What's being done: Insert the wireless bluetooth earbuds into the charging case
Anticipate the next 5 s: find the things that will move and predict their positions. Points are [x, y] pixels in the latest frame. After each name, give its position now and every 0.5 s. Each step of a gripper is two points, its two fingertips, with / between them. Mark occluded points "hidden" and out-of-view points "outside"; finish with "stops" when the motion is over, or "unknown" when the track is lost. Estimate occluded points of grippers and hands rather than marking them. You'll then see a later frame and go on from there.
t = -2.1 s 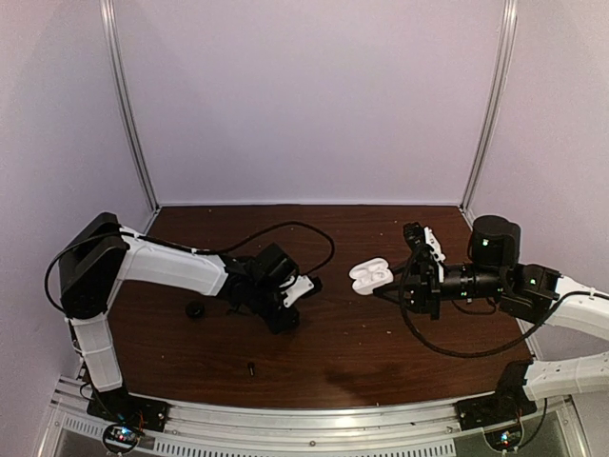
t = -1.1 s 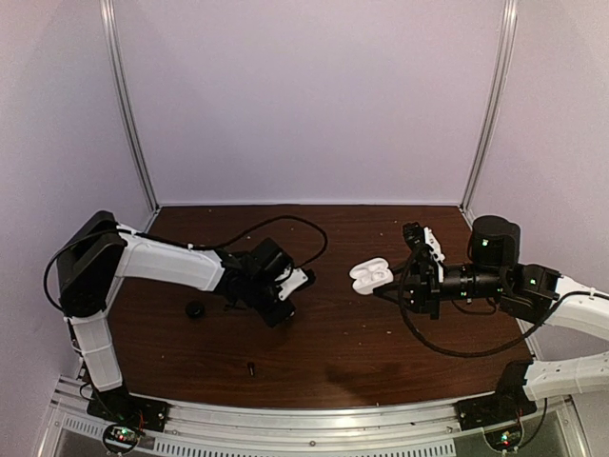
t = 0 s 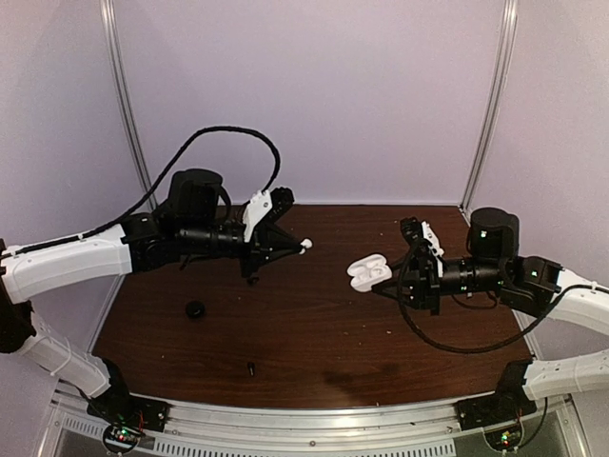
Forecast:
white earbud: [305, 246] [323, 270] [345, 277] [352, 280] stops
robot's left gripper: [300, 246]/[300, 247] [315, 267]/[315, 268] [339, 279]/[339, 280] [347, 285]/[347, 286] [349, 283]/[349, 285] [348, 272]/[349, 279] [341, 266]/[342, 281] [327, 244]/[330, 264] [336, 259]/[338, 282] [343, 259]/[345, 279] [347, 259]/[349, 278]

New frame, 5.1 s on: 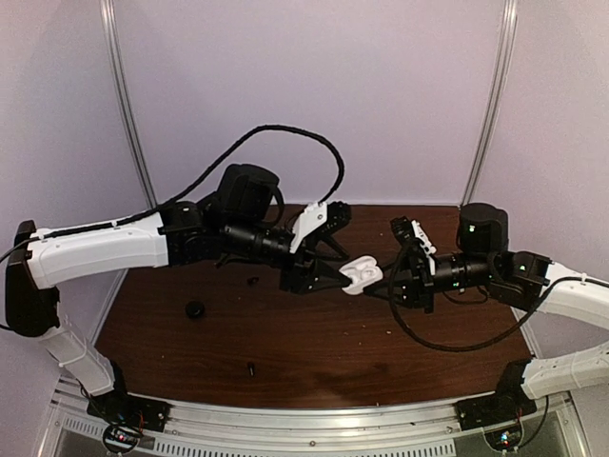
white charging case: [361, 275] [362, 274] [363, 266] [363, 247] [379, 249] [393, 251] [400, 250] [405, 250] stops
robot's left gripper: [348, 259]/[349, 284] [350, 266]/[347, 294] [355, 265]/[354, 294] [303, 219]/[322, 266] [258, 192]/[290, 214] [247, 200]/[280, 216] [239, 209]/[272, 222] [234, 213]/[266, 223] [211, 243]/[243, 246] [176, 294]/[208, 287] [177, 318]/[205, 311]
robot's right gripper: [365, 290]/[364, 280] [366, 288]/[365, 278] [366, 282]/[366, 273] [365, 255]/[368, 250] [383, 256]/[388, 256] [393, 253]/[398, 255] [400, 250]/[405, 252] [409, 247]/[421, 250] [416, 212]/[436, 217] [432, 195]/[459, 197] [436, 199]/[464, 200]

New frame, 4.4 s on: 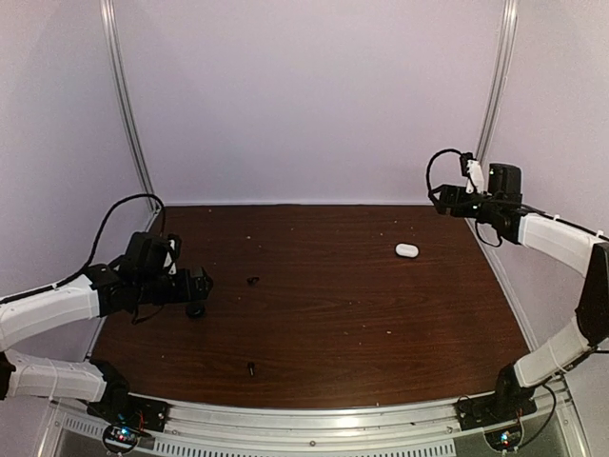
black charging case: [195, 309] [195, 309] [196, 309] [204, 307] [216, 303] [217, 303] [218, 303] [218, 304] [238, 301] [274, 299] [296, 318]
robot's left gripper: [179, 288]/[211, 282] [176, 316]/[205, 308] [184, 313]/[206, 308] [194, 308]/[210, 305] [221, 289]/[235, 286] [204, 298]/[227, 300] [206, 303]/[226, 308] [210, 300]/[226, 304] [228, 304]/[242, 307] [271, 301]/[279, 304] [292, 321]/[298, 326]
robot's right gripper: [430, 194]/[456, 197] [436, 201]/[464, 202] [427, 204]/[453, 201] [397, 221]/[422, 207] [363, 265]/[381, 237] [360, 269]/[377, 242] [359, 270]/[375, 242] [359, 270]/[375, 242] [358, 268]/[373, 242] [343, 318]/[351, 287] [330, 342]/[333, 313]

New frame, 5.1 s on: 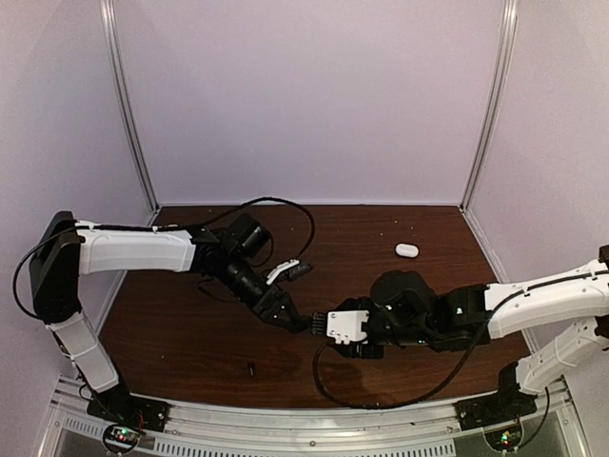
black charging case: [301, 324] [301, 328] [302, 330] [303, 331] [309, 324] [331, 304] [352, 287] [362, 278] stops
robot's left gripper: [295, 325]/[302, 329] [305, 328]/[311, 333] [306, 335]/[312, 339] [309, 337]/[315, 341] [312, 332]/[318, 336] [284, 241]/[295, 263] [316, 256]/[317, 287] [338, 264]/[337, 288] [351, 267]/[350, 283] [357, 276]/[356, 285] [357, 276]/[357, 285]
robot's right gripper: [329, 344]/[331, 316] [321, 344]/[322, 320] [317, 343]/[316, 326] [315, 345]/[314, 331] [319, 338]/[319, 328] [334, 319]/[336, 309] [360, 279]/[362, 269] [359, 290]/[360, 280] [359, 291]/[359, 281] [359, 290]/[360, 280] [362, 290]/[364, 274]

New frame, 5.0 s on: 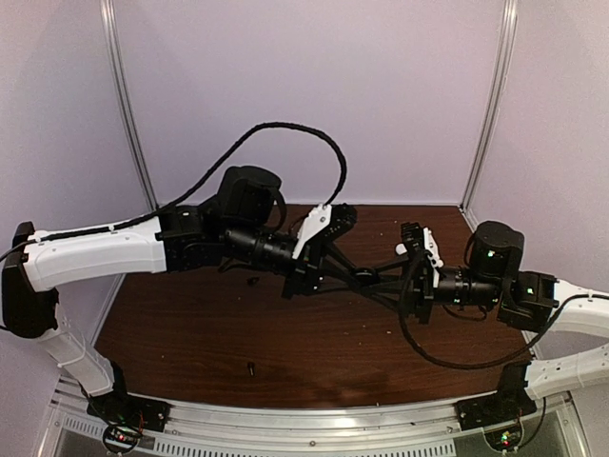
black charging case: [364, 278] [366, 277] [366, 278] [365, 280] [365, 281] [363, 281] [361, 280] [368, 271] [373, 266] stops
robot's left gripper: [357, 276]/[357, 285] [358, 275]/[358, 284] [359, 273]/[359, 282] [358, 276]/[358, 285] [357, 277]/[357, 286] [356, 269]/[357, 288] [344, 241]/[347, 255] [288, 224]/[297, 231] [234, 272]/[245, 275] [247, 319]/[256, 324] [243, 363]/[253, 365]
robot's right gripper: [362, 290]/[364, 274] [362, 291]/[365, 274] [362, 295]/[364, 278] [362, 295]/[363, 281] [362, 294]/[363, 284] [361, 296]/[362, 286] [361, 297]/[361, 287] [369, 285]/[370, 276] stops

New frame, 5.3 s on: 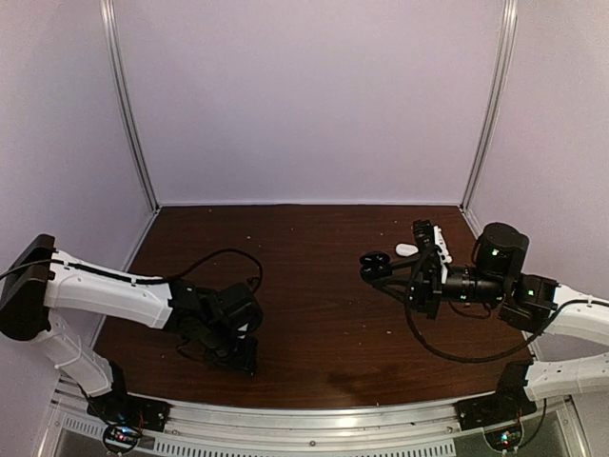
black earbud: [251, 368] [251, 368] [237, 393] [230, 405] [230, 405] [230, 405] [230, 405] hidden hidden hidden hidden
robot's left gripper: [244, 366]/[255, 368] [250, 364]/[256, 366] [254, 363]/[254, 363] [245, 354]/[263, 362] [223, 385]/[234, 397] [231, 397]/[239, 408] [236, 399]/[241, 409] [234, 401]/[238, 409] [232, 404]/[235, 409] [245, 387]/[248, 392] [277, 261]/[281, 263]
robot's right gripper: [374, 282]/[375, 274] [374, 282]/[376, 274] [374, 283]/[376, 274] [374, 284]/[376, 275] [373, 285]/[374, 277] [373, 286]/[374, 277] [373, 285]/[374, 277] [373, 285]/[375, 277] [373, 285]/[375, 277] [374, 283]/[376, 275] [371, 262]/[374, 254]

